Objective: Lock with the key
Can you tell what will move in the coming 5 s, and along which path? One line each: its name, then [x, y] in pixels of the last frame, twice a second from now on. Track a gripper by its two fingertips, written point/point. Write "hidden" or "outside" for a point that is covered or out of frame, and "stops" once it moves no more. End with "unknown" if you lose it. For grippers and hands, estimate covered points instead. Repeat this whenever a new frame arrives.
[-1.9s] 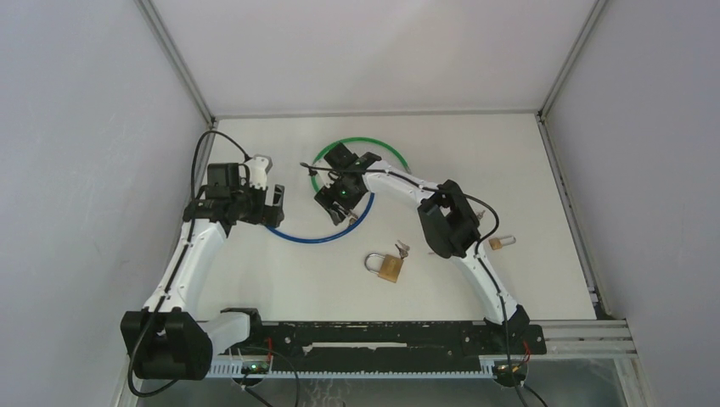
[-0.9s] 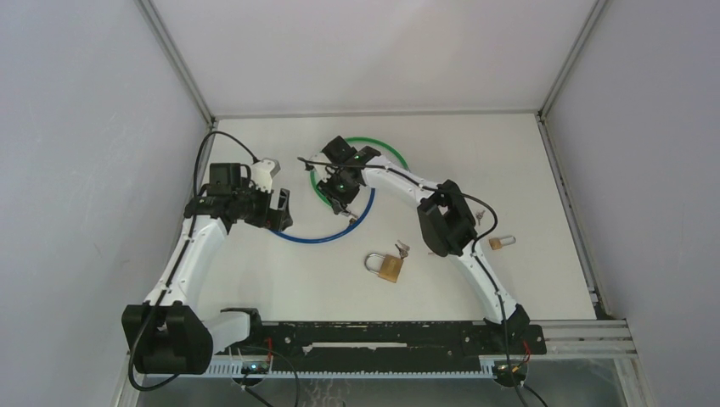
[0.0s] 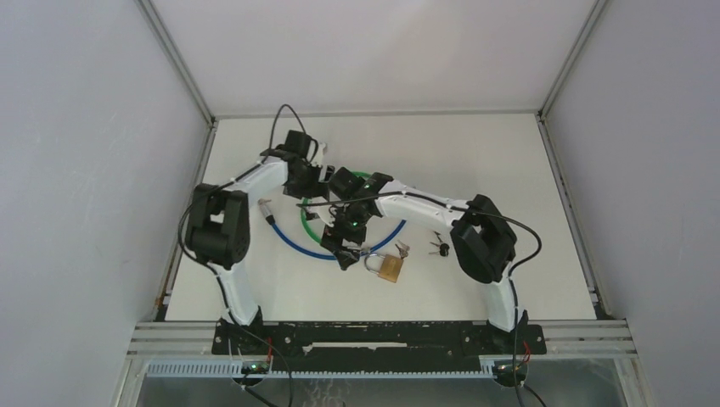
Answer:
green cable lock: [351, 211] [351, 212] [354, 214] [353, 216] [349, 216] [347, 216] [342, 226] [337, 235] [339, 253] [339, 253] [342, 236]
silver keys of green cable lock: [372, 252] [372, 252] [367, 257] [362, 263] [359, 268] [357, 270] [353, 279] [348, 288] [343, 301] [345, 305] [353, 289]
robot's left gripper: [302, 197]/[326, 201] [296, 205]/[314, 209] [308, 209]/[308, 209] [311, 200]/[311, 200] [313, 197]/[313, 197] [299, 191]/[318, 203] [276, 215]/[301, 236] [298, 213]/[301, 215] [309, 226]/[311, 228] [313, 226]/[314, 228] [314, 221]/[315, 224]
robot's right gripper: [344, 263]/[349, 239] [384, 175]/[405, 163] [379, 193]/[398, 181] [375, 195]/[389, 185] [379, 191]/[379, 191] [383, 175]/[383, 175] [375, 200]/[375, 200] [374, 203]/[374, 203] [378, 227]/[384, 207] [384, 236]/[388, 222] [384, 230]/[384, 230]

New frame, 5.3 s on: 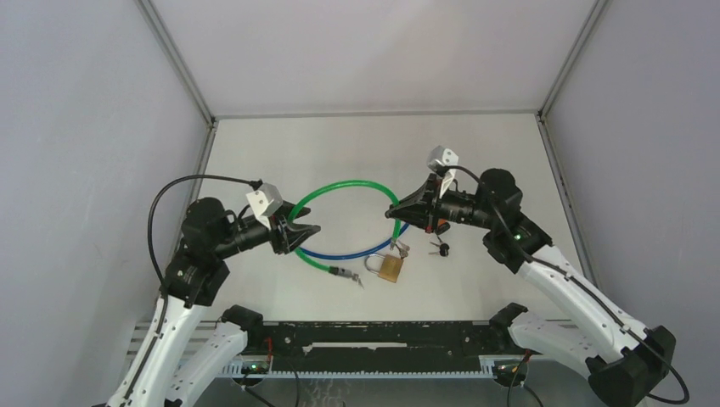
green cable lock: [343, 226] [353, 194] [355, 192] [339, 186] [314, 186] [303, 198] [302, 197] [302, 198] [300, 202] [297, 196] [292, 178]
silver keys of green cable lock: [358, 280] [354, 255] [347, 246] [355, 243] [357, 235] [357, 239] [353, 242] [354, 241] [354, 243] [354, 241] [351, 232]
robot's left gripper: [312, 211]/[321, 226] [309, 210]/[325, 236] [330, 221]/[337, 244] [338, 226]/[339, 228] [325, 215]/[325, 218] [325, 217]/[325, 221] [325, 217]/[326, 220] [326, 217]/[326, 220] [326, 221]/[327, 225] [326, 219]/[327, 223] [322, 200]/[323, 204]
robot's right gripper: [389, 208]/[389, 208] [406, 184]/[406, 184] [412, 179]/[412, 179] [400, 181]/[400, 181] [364, 185]/[364, 185] [353, 197]/[353, 197] [351, 196]/[351, 196] [356, 196]/[356, 196] [346, 201]/[346, 201] [348, 200]/[348, 200] [341, 187]/[341, 187]

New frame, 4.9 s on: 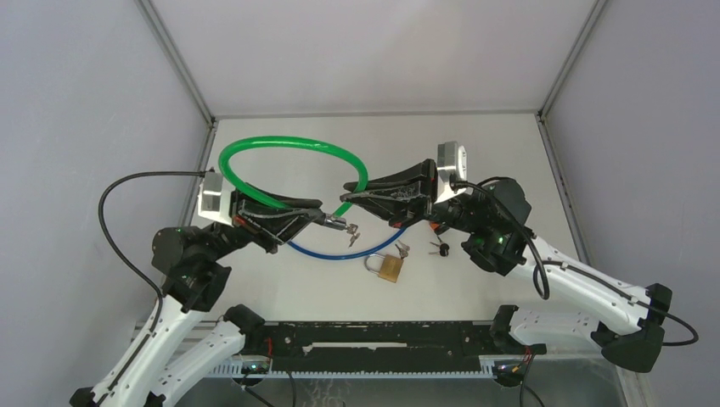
green cable lock: [294, 180] [284, 167] [281, 157] [278, 149] [273, 144] [274, 144] [276, 145] [277, 146] [279, 149] [282, 160] [285, 171]
silver keys of green cable lock: [353, 234] [341, 225] [338, 221] [338, 218] [337, 215] [337, 213] [338, 212] [338, 213] [335, 213] [337, 220] [339, 228]
robot's left gripper: [323, 203]/[323, 206] [314, 188]/[315, 191] [308, 180]/[309, 183] [304, 175]/[304, 178] [302, 176]/[302, 179] [303, 177]/[304, 179] [304, 178]/[305, 180] [305, 178]/[305, 181] [306, 180]/[306, 183] [308, 191]/[309, 194] [308, 194]/[309, 198]
robot's right gripper: [343, 190]/[343, 190] [331, 178]/[331, 178] [325, 175]/[325, 175] [313, 217]/[317, 189] [339, 226]/[344, 186] [326, 223]/[332, 194] [329, 219]/[346, 186] [329, 218]/[337, 202] [328, 209]/[330, 204] [328, 220]/[330, 214] [332, 247]/[337, 204]

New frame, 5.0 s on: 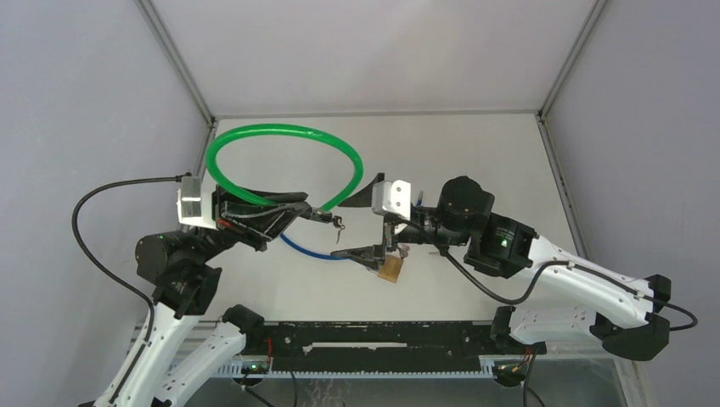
green cable lock: [285, 171] [285, 169] [288, 165] [287, 162] [281, 150] [277, 152] [274, 154] [285, 154] [292, 154] [293, 155] [302, 153]
silver keys of green cable lock: [339, 228] [340, 227] [341, 225] [339, 226] [336, 219] [338, 214] [340, 209] [344, 217] [342, 225] [344, 226] [349, 222]
robot's left gripper: [308, 194]/[309, 198] [309, 193]/[310, 196] [311, 191]/[311, 194] [311, 190]/[311, 194] [305, 183]/[306, 186] [305, 177]/[306, 179] [307, 178]/[307, 181] [314, 186]/[314, 188] stops
robot's right gripper: [333, 248]/[337, 203] [344, 228]/[348, 197] [338, 233]/[337, 216] [336, 221]/[336, 219] [331, 216]/[331, 216] [332, 204]/[332, 204] [336, 203]/[336, 203] [357, 218]/[374, 176] [341, 234]/[343, 203] [335, 221]/[336, 218] [346, 215]/[346, 215]

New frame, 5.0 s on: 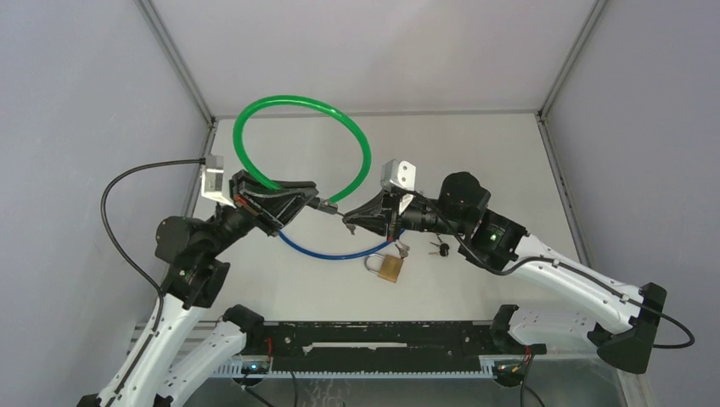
green cable lock: [303, 153] [276, 155] [283, 160] [293, 161] [295, 159] [294, 157] [292, 155] [291, 153] [289, 150] [298, 146] [402, 130]
silver keys of green cable lock: [348, 223] [380, 217] [436, 206] [461, 205] [462, 204] hidden hidden [462, 203] stops
robot's left gripper: [314, 184]/[315, 186] [302, 180]/[303, 183] [303, 187]/[304, 189] [311, 191]/[312, 194] [312, 190]/[313, 192] [312, 190]/[313, 192] [312, 190]/[313, 191] [312, 188]/[313, 190] [310, 187]/[311, 188] [299, 173]/[312, 197] [269, 176]/[294, 185]
robot's right gripper: [345, 215]/[345, 215] [378, 210]/[378, 210] [441, 193]/[441, 193] [460, 201]/[460, 201] [405, 174]/[426, 162] [335, 221]/[335, 185] [316, 220]/[319, 187] [307, 220]/[310, 196] [307, 213]/[308, 204] [314, 209]/[315, 202] [395, 167]/[399, 164]

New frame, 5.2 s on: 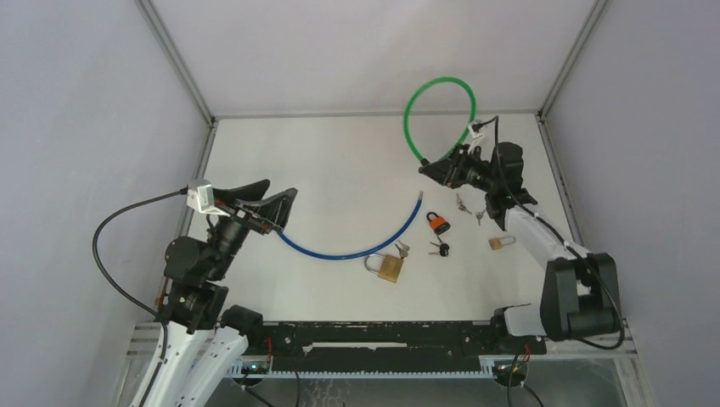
green cable lock: [440, 124] [479, 152] [490, 161] [494, 165] stops
blue cable lock: [340, 229] [340, 229] [340, 229] [340, 229] [340, 229] [340, 229] [341, 229] [341, 227] [338, 228] [340, 223] [350, 207]
robot's left gripper: [270, 179]/[294, 186] [269, 180]/[291, 182] [253, 191]/[278, 182] [236, 223]/[269, 214] [245, 221]/[274, 209] [260, 227]/[277, 219] [269, 215]/[270, 214] [272, 195]/[276, 194] [275, 198]/[279, 196] [274, 198]/[279, 196] [264, 179]/[286, 180]
robot's right gripper: [422, 168]/[426, 168] [459, 178]/[461, 181] [474, 173]/[480, 186] [482, 175]/[491, 194] [484, 190]/[500, 207] [445, 176]/[468, 182] [443, 178]/[468, 180] [350, 204]/[365, 196] [273, 227]/[286, 229] [277, 226]/[277, 226] [308, 144]/[308, 144]

